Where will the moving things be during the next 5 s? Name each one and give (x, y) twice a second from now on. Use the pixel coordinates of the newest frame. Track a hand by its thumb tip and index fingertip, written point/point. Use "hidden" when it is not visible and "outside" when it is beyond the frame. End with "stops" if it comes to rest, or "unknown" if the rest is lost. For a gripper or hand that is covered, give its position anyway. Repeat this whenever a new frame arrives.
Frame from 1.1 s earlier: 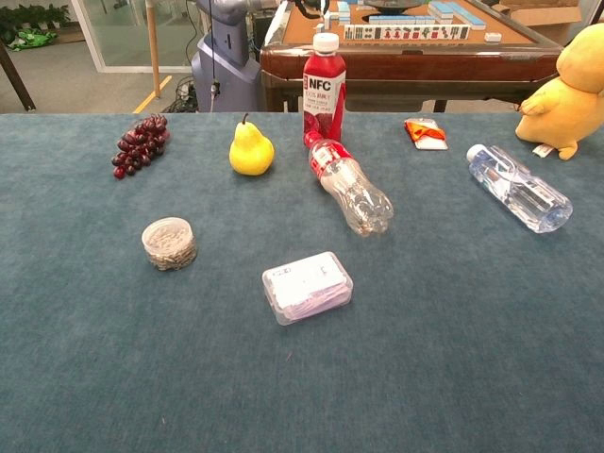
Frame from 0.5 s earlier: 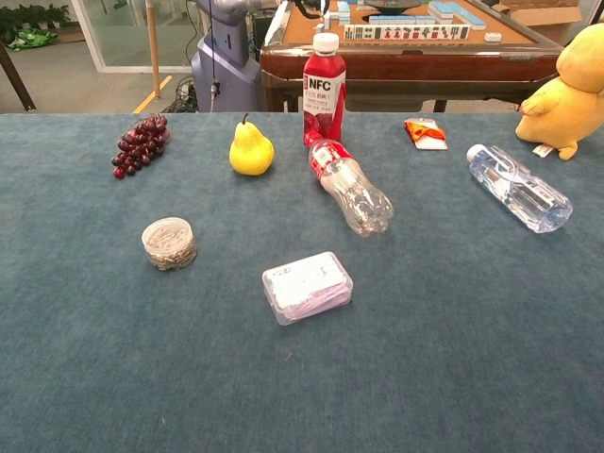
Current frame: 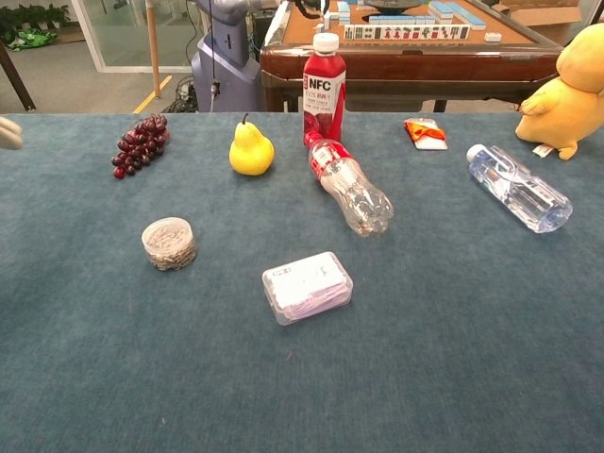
small clear round jar of paper clips: (170, 243) (170, 243) (170, 243) (170, 243) (184, 240) (201, 236) (218, 229) (221, 227) (221, 227) (221, 227) (234, 224)
white five-fingered robot hand: (0, 250)/(20, 143) (81, 246)/(129, 137) (101, 244)/(152, 145) (133, 252)/(184, 160) (159, 247)/(208, 157) (185, 245)/(234, 152) (215, 238)/(268, 147) (240, 236)/(295, 146) (210, 240)/(265, 148) (196, 238)/(248, 152) (213, 232)/(265, 152)

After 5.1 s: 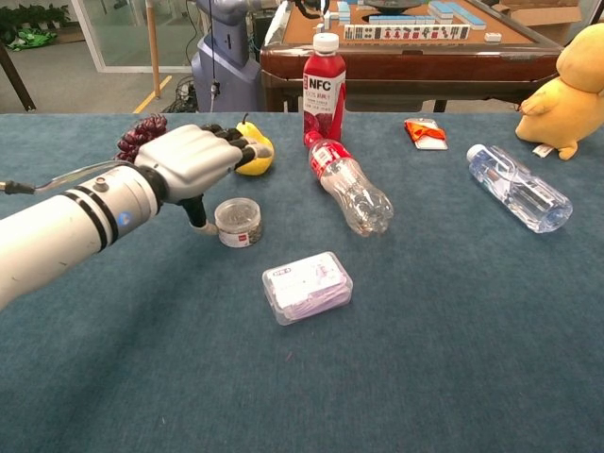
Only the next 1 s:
small clear round jar of paper clips: (238, 223) (259, 217) (265, 214)
white five-fingered robot hand: (217, 230)/(270, 152) (241, 227)/(298, 146) (202, 209)/(256, 118)

